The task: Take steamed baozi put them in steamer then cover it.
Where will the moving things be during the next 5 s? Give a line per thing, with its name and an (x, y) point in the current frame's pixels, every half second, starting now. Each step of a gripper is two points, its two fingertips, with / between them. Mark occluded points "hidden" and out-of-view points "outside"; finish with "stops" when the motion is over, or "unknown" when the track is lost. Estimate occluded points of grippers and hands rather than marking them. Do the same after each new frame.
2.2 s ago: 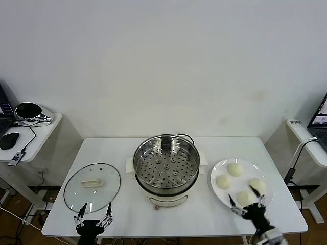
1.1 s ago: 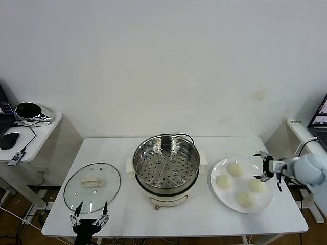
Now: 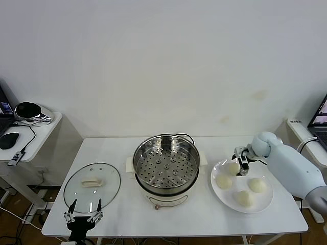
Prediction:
white baozi: (235, 169) (235, 168) (237, 162) (227, 143) (197, 133) (166, 145) (163, 150) stops
robot's left gripper: (74, 189)/(98, 189) (74, 189)/(98, 189) (74, 189)/(99, 189) (76, 186)/(101, 187) (73, 185)/(98, 185) (72, 183)/(96, 183) (71, 182)/(96, 181) (69, 181)/(94, 181) (68, 178)/(93, 178) (69, 177)/(94, 177) (66, 178)/(92, 178)
robot's right gripper: (233, 153)/(237, 168) (234, 156)/(237, 167) (236, 149)/(240, 160) (220, 121)/(224, 133) (175, 123)/(185, 134) (157, 139)/(169, 145) (156, 142)/(168, 146) (156, 137)/(174, 145) (193, 128)/(205, 145) (229, 146)/(237, 166) (234, 162)/(241, 181)

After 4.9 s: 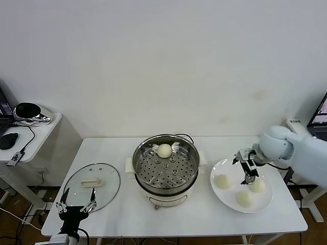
white baozi: (223, 181) (223, 181) (223, 181) (223, 181) (229, 167) (213, 158) (181, 158) (153, 159) (148, 164) stops
robot's left gripper: (67, 178)/(92, 178) (64, 178)/(90, 178) (64, 179)/(89, 178) (64, 179)/(89, 178) (65, 176)/(90, 176) (66, 173)/(91, 173) (62, 175)/(88, 174) (62, 175)/(87, 174) (62, 174)/(88, 173) (63, 172)/(88, 172) (66, 171)/(91, 172)
robot's right gripper: (234, 160)/(241, 179) (227, 165)/(233, 184) (221, 166)/(227, 183) (221, 168)/(225, 180) (229, 155)/(233, 167) (204, 128)/(207, 142) (166, 137)/(168, 150) (149, 150)/(151, 163) (147, 149)/(148, 166) (177, 135)/(182, 154) (231, 152)/(240, 173)

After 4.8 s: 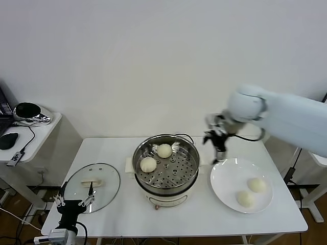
white baozi: (245, 199) (245, 199) (245, 199) (245, 199) (247, 195) (229, 185) (200, 172) (170, 159) (165, 169) (167, 175) (166, 175)
robot's right gripper: (212, 142)/(220, 162) (246, 168)/(255, 190) (248, 179)/(257, 200) (244, 182)/(251, 202) (244, 184)/(250, 198) (240, 156)/(245, 171) (198, 127)/(206, 141) (162, 150)/(175, 160) (157, 161)/(172, 168) (159, 167)/(175, 171) (158, 155)/(179, 162)

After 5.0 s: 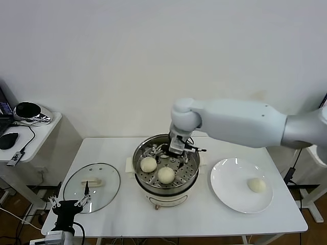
white baozi: (257, 185) (257, 185) (257, 185) (257, 185) (257, 185) (258, 181) (246, 169) (216, 145) (202, 145) (193, 152) (183, 159)
robot's left gripper: (59, 171)/(86, 171) (62, 169)/(88, 169) (66, 170)/(92, 171) (63, 172)/(89, 173) (60, 173)/(87, 173) (60, 173)/(86, 173) (62, 171)/(88, 172) stops
robot's right gripper: (158, 155)/(179, 162) (197, 137)/(211, 155) (244, 152)/(253, 172) (264, 167)/(271, 186) (257, 170)/(263, 188) (256, 171)/(260, 184) (253, 152)/(256, 165) (215, 127)/(217, 141) (183, 136)/(185, 150) (180, 147)/(181, 160) (180, 145)/(181, 161)

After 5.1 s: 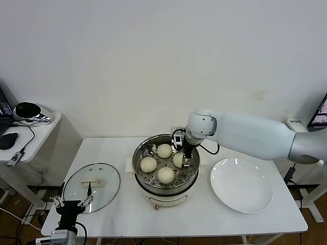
glass lid with cream handle: (92, 188) (92, 188) (92, 188) (92, 188) (92, 188) (92, 188) (92, 188) (92, 188) (92, 188) (84, 187) (75, 175)
robot's left gripper: (63, 171)/(88, 172) (63, 171)/(88, 171) (66, 171)/(92, 171) (66, 168)/(92, 170) (69, 172)/(85, 182) (79, 170)/(84, 182) (85, 159)/(88, 172) (88, 155)/(91, 167) (88, 157)/(89, 164) (84, 159)/(84, 161) (63, 147)/(64, 148)
robot's right gripper: (181, 143)/(182, 160) (182, 137)/(182, 156) (188, 120)/(179, 139) (224, 121)/(205, 132) (293, 145)/(267, 146) outside/(298, 159) outside/(305, 167) outside/(304, 169) outside/(301, 170) (325, 174)/(294, 169) (313, 173)/(283, 169)

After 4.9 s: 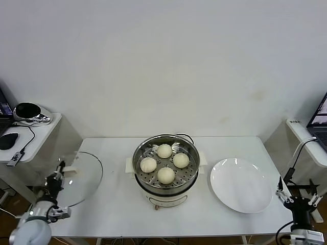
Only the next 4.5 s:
glass lid with cream handle: (71, 179) (90, 159) (130, 159) (156, 160) (164, 160) (166, 161) stops
robot's left gripper: (66, 151)/(67, 152) (79, 127)/(80, 129) (126, 124)/(127, 125) (153, 127)/(153, 129) (162, 128)/(162, 130) (166, 129)/(166, 131) (166, 131)/(166, 132) (166, 132)/(166, 133) (161, 131)/(163, 142) (116, 143)/(134, 156)
robot's right gripper: (316, 173)/(286, 169) (299, 172)/(271, 169) (289, 172)/(262, 170) (287, 174)/(261, 172) (286, 175)/(260, 173) (286, 175)/(260, 174) (285, 175)/(259, 174) (284, 176)/(258, 174) (284, 176)/(258, 175) (279, 177)/(254, 176)

